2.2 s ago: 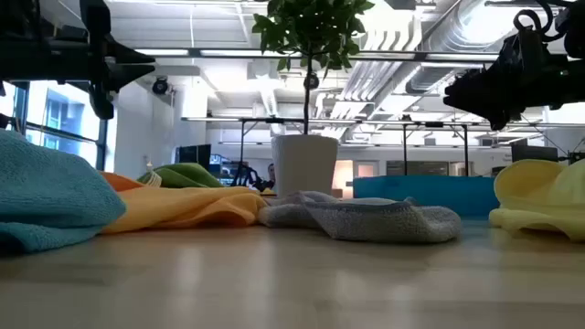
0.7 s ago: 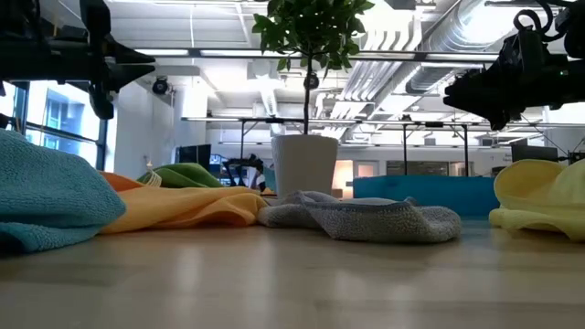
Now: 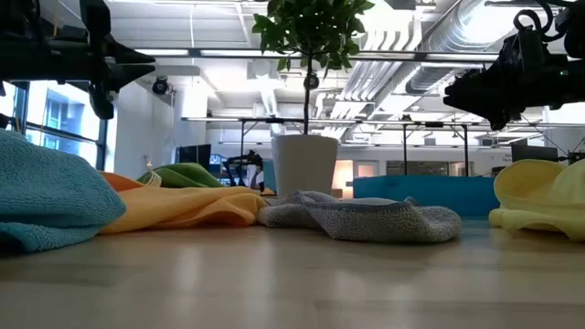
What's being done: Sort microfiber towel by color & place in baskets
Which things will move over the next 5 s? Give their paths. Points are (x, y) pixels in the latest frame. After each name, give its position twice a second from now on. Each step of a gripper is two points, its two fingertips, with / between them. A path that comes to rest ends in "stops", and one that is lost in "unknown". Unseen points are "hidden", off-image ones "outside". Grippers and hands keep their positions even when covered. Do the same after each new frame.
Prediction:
robot's left gripper: (156, 62)/(157, 56) (156, 62)/(157, 56) (156, 62)/(157, 56) (156, 62)/(157, 56) (155, 63)/(156, 57) (154, 58)/(155, 51) (136, 1)/outside outside outside outside (274, 57)/(275, 50)
robot's right gripper: (443, 94)/(442, 103) (443, 94)/(442, 103) (443, 94)/(442, 103) (443, 94)/(442, 103) (443, 94)/(442, 103) (443, 94)/(442, 103) (442, 95)/(442, 103) (443, 68)/(442, 80) (466, 13)/(462, 27) outside/(463, 10) (414, 29)/(419, 39)

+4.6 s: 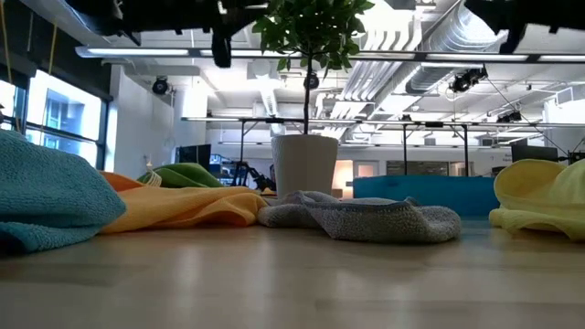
orange towel: (174, 204) (174, 204) (174, 204) (174, 204) (174, 204) (169, 204) (108, 204) (57, 202) (44, 201) stops
teal towel: (44, 195) (44, 195) (44, 195) (44, 195) (44, 195) (39, 195) (15, 201) hidden hidden hidden hidden
yellow towel: (546, 198) (546, 198) (546, 198) (546, 198) (546, 198) (546, 198) (546, 198) (546, 198) (547, 198) (554, 196) (560, 196)
robot's left gripper: (272, 7)/(272, 0) (272, 65)/(272, 58) (260, 74)/(261, 67) (244, 93)/(246, 87) (219, 153)/(220, 150) (171, 192)/(170, 193) (53, 192)/(47, 193) outside (43, 107)/(34, 107) (42, 85)/(38, 80) outside
robot's right gripper: outside/(457, 5) (405, 36)/(409, 46) (380, 70)/(385, 79) (385, 77)/(388, 87) (404, 78)/(409, 89) (432, 105)/(438, 116) (446, 110)/(450, 120) (472, 112)/(477, 122) (553, 159)/(562, 160) (576, 186)/(568, 178) outside

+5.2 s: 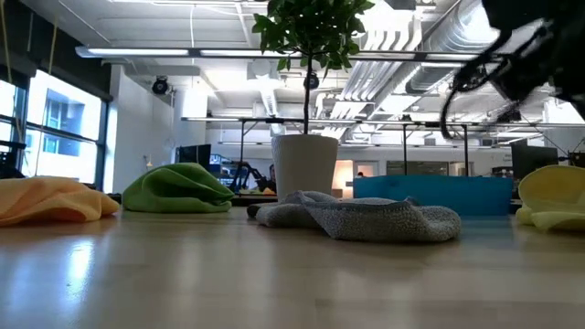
gray towel: (359, 218) (359, 218) (359, 218) (359, 218) (359, 218) (360, 218) (361, 218) (362, 218) (374, 220) (390, 217) (405, 206)
robot's left gripper: outside outside outside outside (191, 40)/(196, 28) (291, 47)/(296, 38) (273, 24)/(277, 10) (256, 18)/(259, 2) (252, 18)/(255, 2) (247, 24)/(250, 8) (248, 25)/(250, 11)
robot's right gripper: outside outside/(574, 125) outside outside outside (470, 143)/(461, 146) (414, 142)/(403, 155) (387, 205)/(374, 210) (420, 230)/(405, 232) (426, 219)/(425, 220) (450, 179)/(447, 182)

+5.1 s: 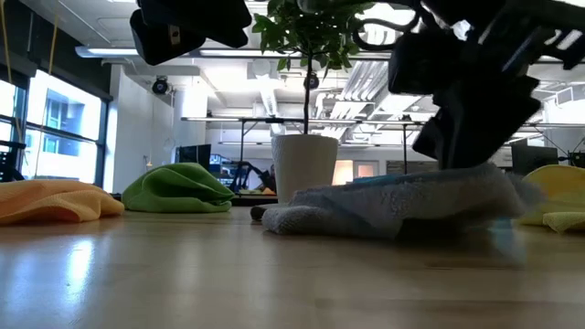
gray towel: (408, 203) (404, 223) (405, 224) (411, 225) (423, 227) (434, 228) (430, 164) (407, 133) (406, 133) (410, 136) (411, 137)
robot's left gripper: (248, 26)/(251, 11) (249, 24)/(252, 9) (250, 23)/(253, 7) (250, 23)/(253, 8) (250, 23)/(253, 8) (249, 23)/(253, 8) (294, 12)/(297, 0) (363, 16)/outside (406, 23)/outside (410, 14)/outside (377, 59)/(384, 24)
robot's right gripper: (460, 185)/(453, 192) (467, 196)/(452, 203) (511, 216)/(488, 228) (559, 210)/(523, 225) outside/(550, 234) (568, 233)/(564, 233) (497, 86)/(497, 86) (466, 18)/(466, 18) (446, 5)/(446, 5) (441, 5)/(441, 5) (430, 5)/(430, 5)

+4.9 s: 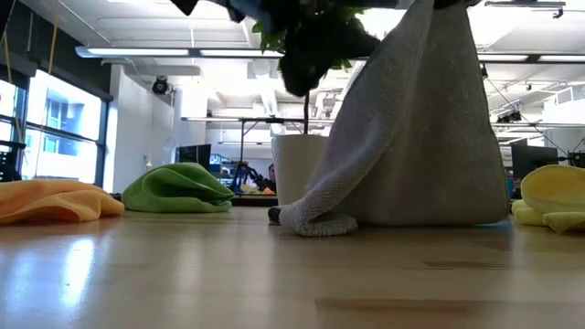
gray towel: (413, 137) (405, 137) (396, 137) (391, 137) (385, 136) (363, 131) (329, 119) (292, 102) (300, 107) (300, 123) (304, 149)
robot's left gripper: (388, 40)/outside (338, 102)/(342, 74) (306, 129)/(307, 109) (299, 140)/(301, 135) (289, 160)/(290, 160) (242, 107)/(242, 107) (235, 5)/(235, 5) (225, 1)/(225, 1) (221, 24)/(221, 24) (221, 47)/(221, 47) (184, 128)/(184, 128)
robot's right gripper: (433, 9)/(433, 9) outside outside outside outside outside (370, 1)/(370, 1) outside (367, 13)/(367, 13) (391, 59)/(391, 59) (459, 117)/(459, 117)

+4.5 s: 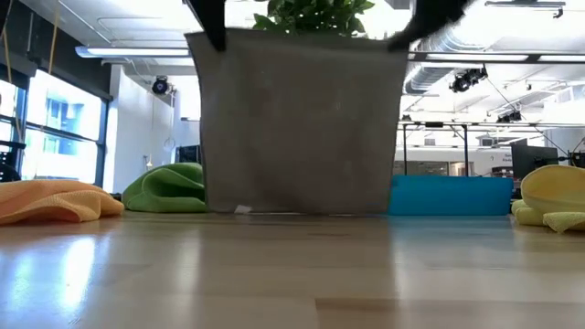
gray towel: (300, 123) (304, 149) (308, 175) (314, 188) (312, 194) (312, 203) (313, 212) stops
robot's left gripper: (221, 47)/(221, 47) (184, 128)/(184, 128) (191, 127)/(191, 127) (224, 140)/(224, 140) (231, 155)/(231, 155) (232, 174)/(232, 174) (226, 168)/(226, 174) (200, 156)/(196, 163) (177, 137)/(169, 141) (188, 138)/(188, 135) (211, 179)/(211, 178)
robot's right gripper: (391, 59)/(391, 59) (459, 117)/(459, 117) (459, 136)/(459, 136) (410, 143)/(410, 143) (392, 155)/(392, 155) (394, 178)/(394, 178) (403, 185)/(404, 184) (409, 173)/(414, 175) (452, 182)/(457, 183) (416, 168)/(425, 171) (437, 192)/(450, 197)

